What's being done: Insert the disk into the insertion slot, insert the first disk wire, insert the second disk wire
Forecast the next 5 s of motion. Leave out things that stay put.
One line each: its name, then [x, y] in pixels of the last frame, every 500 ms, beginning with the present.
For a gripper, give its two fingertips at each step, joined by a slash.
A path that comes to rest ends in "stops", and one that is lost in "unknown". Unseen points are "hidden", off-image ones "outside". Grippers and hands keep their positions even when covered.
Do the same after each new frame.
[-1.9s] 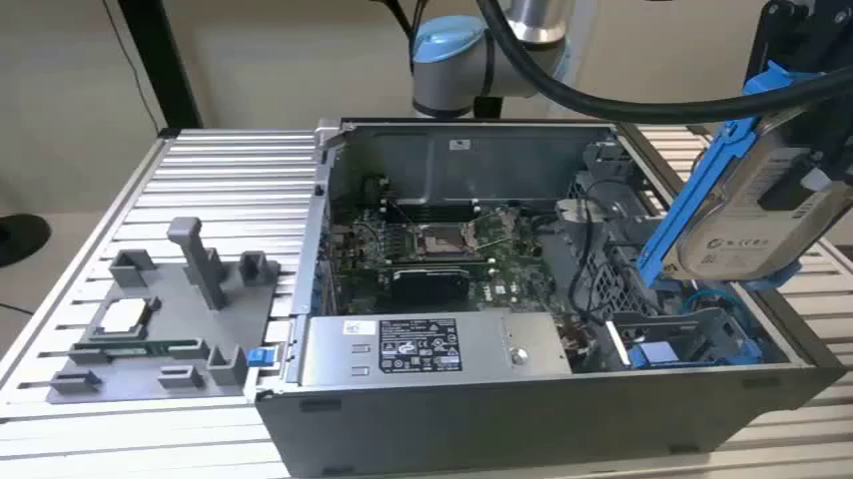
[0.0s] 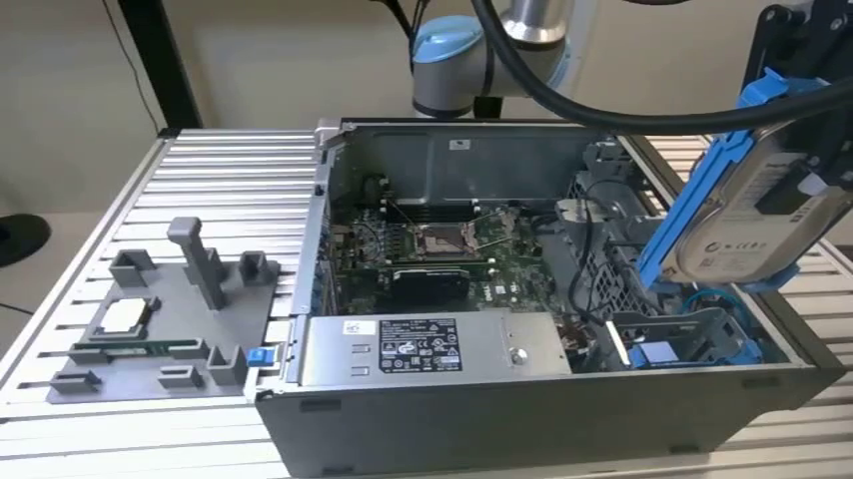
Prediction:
hard disk in blue caddy: [766, 188] [764, 191] [762, 194] [761, 196] [760, 198] [758, 201] [756, 206] [753, 211] [750, 216] stops
gripper: [760, 198]/[760, 198] [757, 202]/[757, 202] [756, 204]/[756, 204] [755, 206]/[755, 206] [753, 209]/[753, 209] [752, 210]/[752, 210] [750, 214]/[750, 214] [745, 221]/[745, 221] stops

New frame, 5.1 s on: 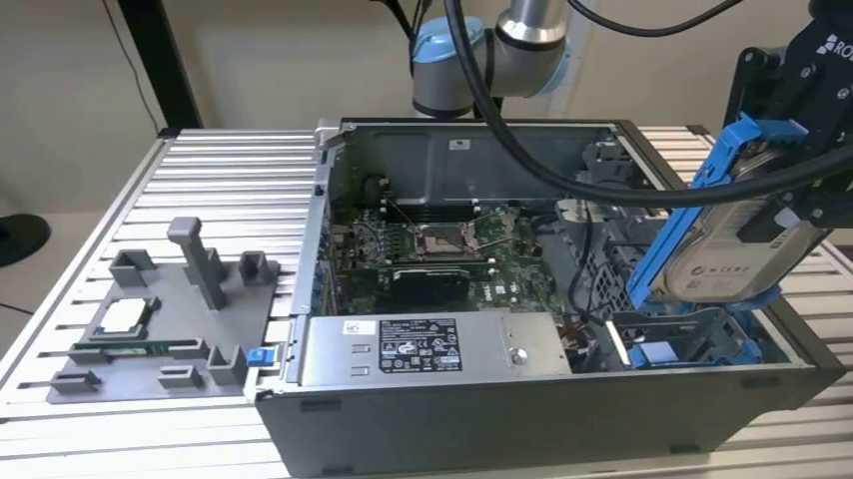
hard disk in blue caddy: [749, 217] [748, 219] [747, 222] [744, 229] [741, 235] [737, 244] [733, 250] [732, 252] [730, 255] [728, 260] [726, 264]
gripper: [742, 226]/[742, 226] [742, 226]/[742, 226] [739, 230]/[739, 230] [738, 236]/[738, 236] [736, 243]/[736, 243] [730, 250]/[730, 250] [726, 257]/[726, 257] [726, 258]/[726, 258] [725, 259]/[725, 259] [724, 261]/[724, 261] [722, 265]/[722, 265]

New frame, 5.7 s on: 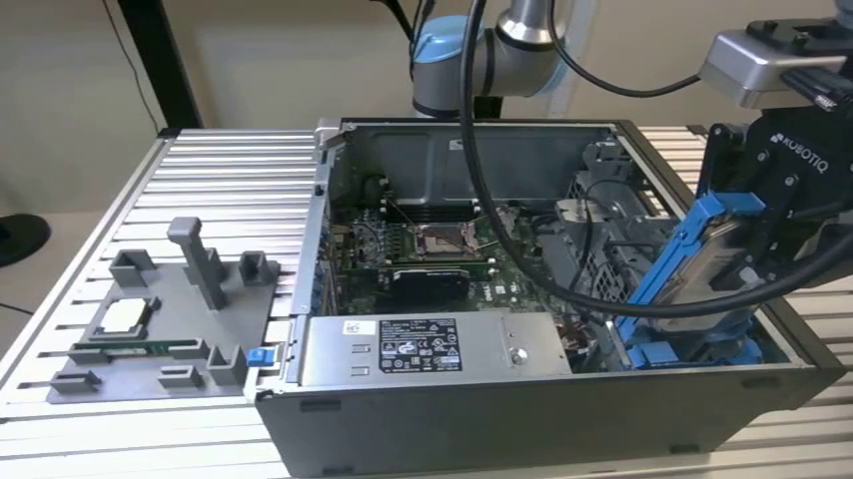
hard disk in blue caddy: [722, 270] [718, 277] [714, 285] [711, 289] [710, 290] [710, 290] [700, 304] [683, 328] [665, 354] stops
gripper: [715, 274]/[715, 274] [710, 277]/[710, 277] [704, 284]/[704, 284] [699, 291]/[699, 291] [699, 291]/[699, 291] [699, 291]/[699, 291] [699, 291]/[699, 291] [679, 243]/[741, 325] [679, 243]/[741, 325] [680, 242]/[742, 324] [685, 233]/[750, 315]

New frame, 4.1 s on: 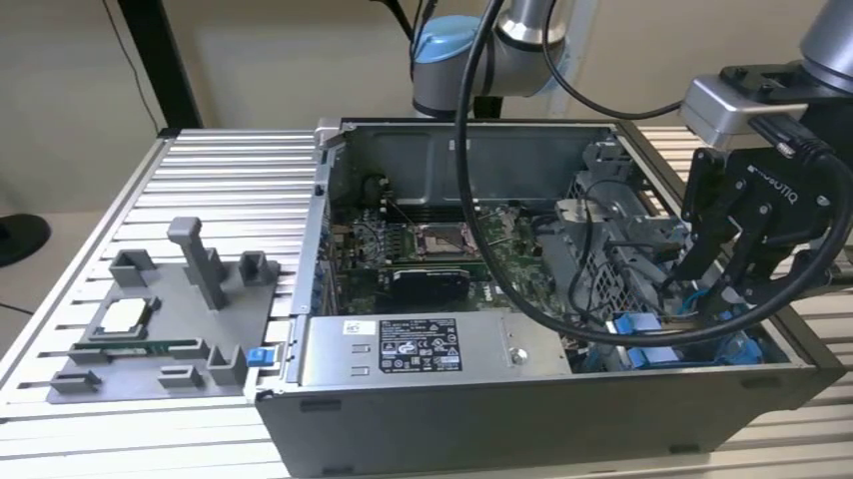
gripper: [679, 243]/[741, 325] [680, 241]/[743, 323] [685, 232]/[750, 315] [685, 233]/[751, 315] [687, 230]/[753, 312] [689, 227]/[756, 309] [689, 226]/[756, 309] [688, 223]/[755, 304] [680, 214]/[743, 291] [666, 210]/[725, 285] [660, 211]/[716, 284]

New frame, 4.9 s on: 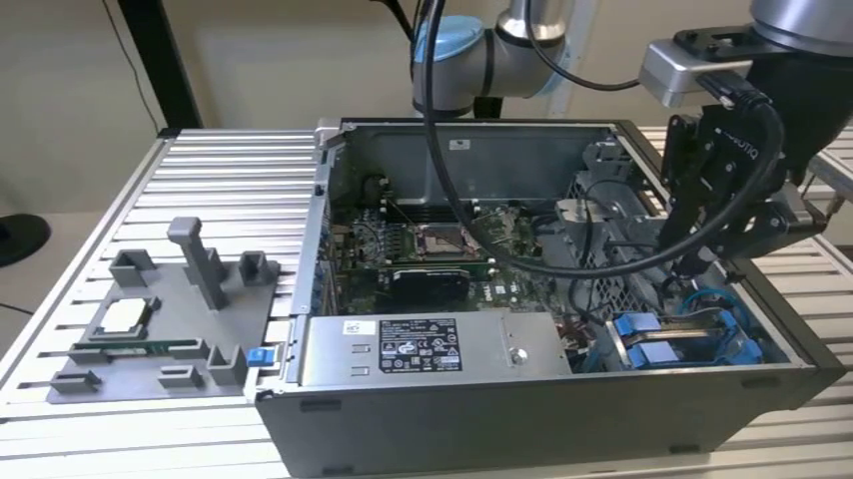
gripper: [661, 210]/[717, 283] [654, 209]/[707, 281] [650, 209]/[702, 281] [667, 252]/[667, 252] [666, 250]/[666, 250] [666, 250]/[666, 250] [666, 251]/[666, 251] [669, 255]/[669, 255] [674, 261]/[674, 261] [682, 267]/[682, 267] [690, 275]/[690, 275]

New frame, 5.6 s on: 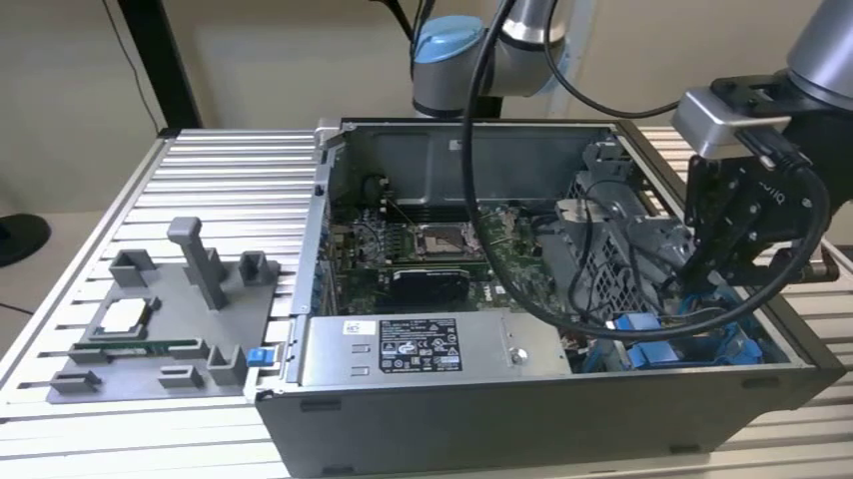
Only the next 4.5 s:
gripper: [695, 283]/[695, 283] [699, 291]/[699, 291] [706, 298]/[706, 298] stops

